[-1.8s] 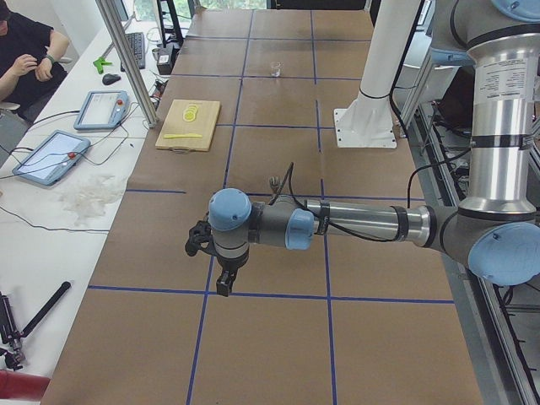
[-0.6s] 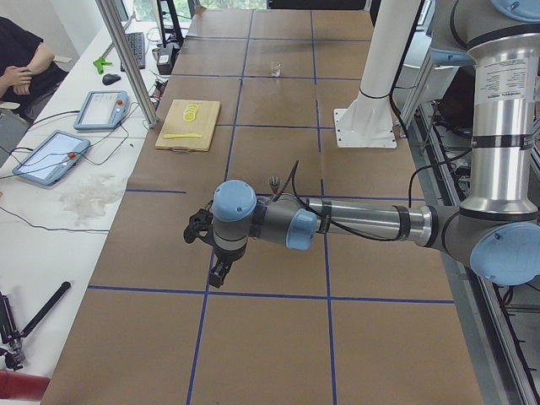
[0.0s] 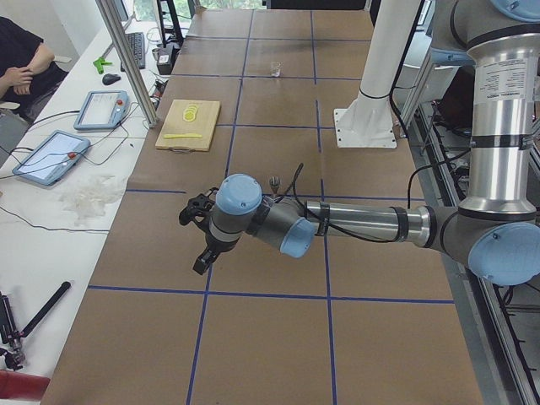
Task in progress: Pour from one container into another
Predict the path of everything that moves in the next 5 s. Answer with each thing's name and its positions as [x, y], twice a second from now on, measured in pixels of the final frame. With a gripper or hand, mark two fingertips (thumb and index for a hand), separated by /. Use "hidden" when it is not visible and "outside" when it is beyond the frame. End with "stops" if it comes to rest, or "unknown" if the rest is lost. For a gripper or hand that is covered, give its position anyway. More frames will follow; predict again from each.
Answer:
robot's left gripper: [203, 270]/[223, 246] [187, 249]/[212, 230] [186, 234]/[212, 218] [204, 208]/[223, 189] [229, 188]/[244, 169] [241, 179]/[255, 160] [256, 179]/[266, 161] [268, 189]/[275, 171] [270, 192]/[277, 173] [271, 195]/[279, 177] [271, 197]/[279, 180]

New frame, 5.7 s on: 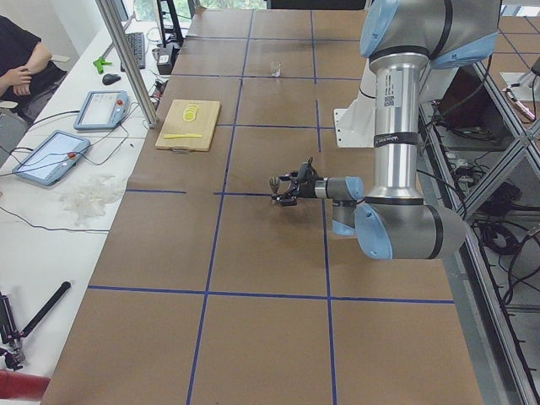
steel jigger: [274, 191] [274, 191] [274, 191] [274, 191] [274, 191] [274, 191] [274, 191] [274, 191] [274, 190] [273, 185] [273, 179]
hand (person's left) on the right: [15, 87]/[19, 94] [20, 74]/[25, 79] [26, 60]/[30, 63] [30, 50]/[35, 51] [30, 51]/[35, 53] outside outside outside outside outside outside
robot's left gripper: [272, 197]/[279, 180] [271, 198]/[278, 182] [271, 200]/[278, 184] [271, 199]/[277, 185] [271, 198]/[276, 187] [271, 198]/[276, 187] [271, 196]/[274, 188] [271, 195]/[274, 188] [271, 194]/[273, 190] [270, 192]/[272, 188] [269, 182]/[271, 179]

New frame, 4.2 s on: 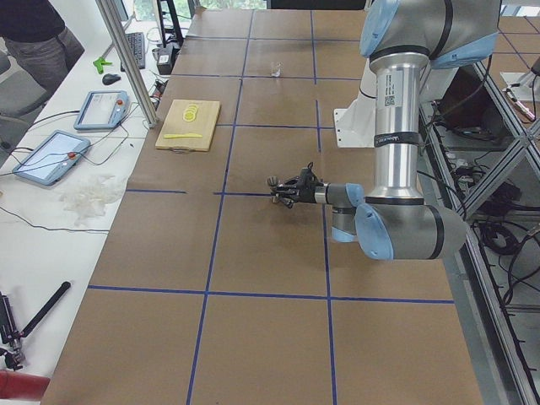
steel jigger: [273, 190] [273, 183] [272, 175] [266, 161] [260, 136] [255, 112] [258, 92] stops
hand (person's right) on the left: outside outside outside [16, 39]/[15, 43] [29, 35]/[27, 41] [41, 30]/[39, 38] [31, 34]/[29, 41] outside outside outside [39, 64]/[37, 70]
hand (person's left) on the right: outside outside outside outside outside [56, 13]/[60, 18] [59, 12]/[63, 18] outside outside outside [68, 27]/[74, 32]
robot's left gripper: [271, 193]/[273, 189] [270, 190]/[272, 186] [268, 178]/[270, 176] [260, 165]/[265, 163] [255, 135]/[259, 134] [250, 108]/[255, 108] [253, 94]/[258, 94] [254, 93]/[259, 92] [253, 93]/[257, 93] stops
robot's right gripper: [264, 3]/outside [263, 3]/outside [263, 3]/outside [263, 3]/outside [263, 3]/outside [263, 3]/outside outside [259, 9]/[260, 2] [260, 28]/[262, 23] [263, 45]/[266, 39] [270, 59]/[272, 51]

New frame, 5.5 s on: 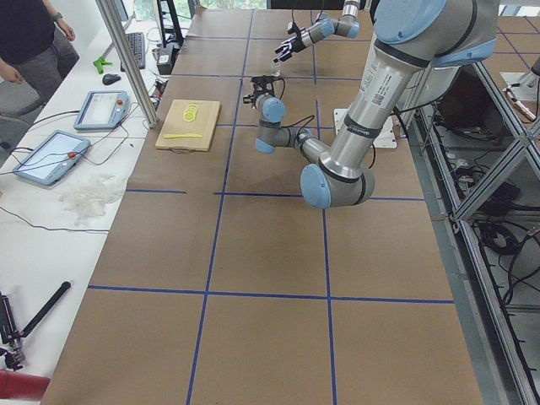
small clear glass: [276, 69] [276, 69] [276, 69] [276, 69] [276, 69] [276, 69] [276, 69] [275, 68] [275, 67] [272, 67] [265, 69]
hand (person's right) on the left: [21, 77]/[19, 84] [28, 81]/[25, 89] [32, 81]/[28, 89] [30, 73]/[28, 80] [29, 64]/[27, 71] [29, 59]/[27, 65] [32, 64]/[29, 70] [26, 68]/[24, 75] [20, 73]/[18, 79] [22, 78]/[21, 84] [35, 84]/[37, 90]
hand (person's left) on the right: [67, 34]/[71, 41] [63, 43]/[67, 49] [60, 47]/[65, 53] [62, 43]/[66, 49] [64, 39]/[68, 45] [67, 38]/[71, 44] [72, 43]/[77, 49] [72, 36]/[77, 42] [72, 29]/[77, 35] [70, 34]/[74, 40] [63, 57]/[68, 62]
robot's right gripper: [273, 64]/[275, 55] [273, 69]/[274, 60] [272, 73]/[273, 63] [272, 74]/[273, 64] [272, 74]/[273, 66] [271, 75]/[273, 67] [271, 75]/[272, 68] [271, 75]/[272, 69] [270, 73]/[271, 67] [269, 73]/[268, 67] [261, 77]/[260, 70]

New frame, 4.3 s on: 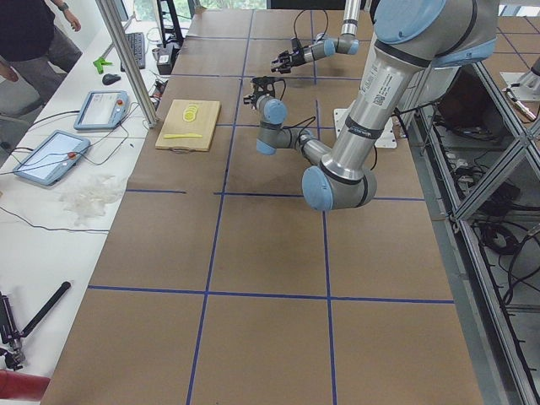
small clear glass: [274, 67] [267, 68] [261, 69] [257, 69] [256, 68] [256, 67] [258, 68] stops
hand (person's right) on the left: [16, 75]/[14, 82] [30, 81]/[30, 88] [44, 87]/[46, 93] [51, 90]/[55, 96] [52, 89]/[56, 95] [53, 88]/[57, 94] outside outside outside outside outside
hand (person's left) on the right: [73, 25]/[77, 31] [66, 48]/[70, 53] [59, 70]/[64, 75] [55, 82]/[60, 87] [53, 83]/[58, 88] [51, 84]/[56, 89] outside outside outside outside outside
robot's right gripper: [270, 72]/[270, 66] [265, 76]/[263, 70] [255, 78]/[253, 71] [251, 74]/[249, 67] [251, 74]/[249, 66] [251, 74]/[249, 65] [253, 75]/[250, 65] [256, 78]/[253, 68] stops

